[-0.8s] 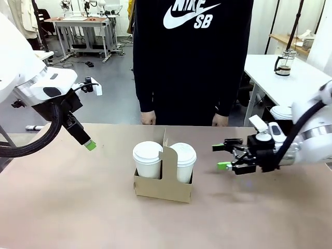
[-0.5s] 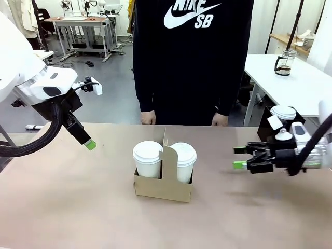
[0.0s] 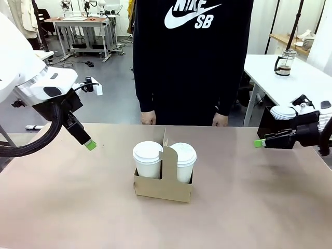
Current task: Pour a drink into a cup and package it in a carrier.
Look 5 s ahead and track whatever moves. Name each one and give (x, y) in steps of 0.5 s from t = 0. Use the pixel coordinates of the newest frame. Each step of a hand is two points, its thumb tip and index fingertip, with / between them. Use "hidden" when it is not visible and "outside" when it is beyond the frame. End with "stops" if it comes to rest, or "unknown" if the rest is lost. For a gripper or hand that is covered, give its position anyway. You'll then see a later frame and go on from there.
brown cardboard cup carrier: (163, 169) (163, 169) (163, 169) (163, 169) (165, 160) (188, 130) (218, 100) (252, 79) (277, 69) (292, 67) (296, 67)
white lidded paper cup: (148, 164) (148, 164) (148, 164) (148, 164) (150, 154) (177, 128) (218, 100) (261, 78) hidden hidden hidden
white lidded paper cup: (182, 166) (182, 166) (182, 166) (182, 166) (184, 156) (200, 123) (219, 93) (246, 75) (270, 67) (287, 67) (292, 66)
hand on the left: (154, 125)/(150, 127) (154, 125)/(150, 127) (156, 125)/(152, 127) (173, 109)/(161, 117) (171, 124)/(164, 128) (192, 104)/(187, 107) (226, 76)/(221, 80) (263, 58)/(259, 62) (290, 50)/(289, 53) (309, 50)/(311, 52) (310, 51)/(314, 50)
hand on the right: (213, 126)/(217, 128) (213, 126)/(217, 128) (214, 126)/(218, 128) (215, 125)/(218, 127) (215, 119)/(215, 122) outside (209, 92)/(208, 95) outside outside outside outside

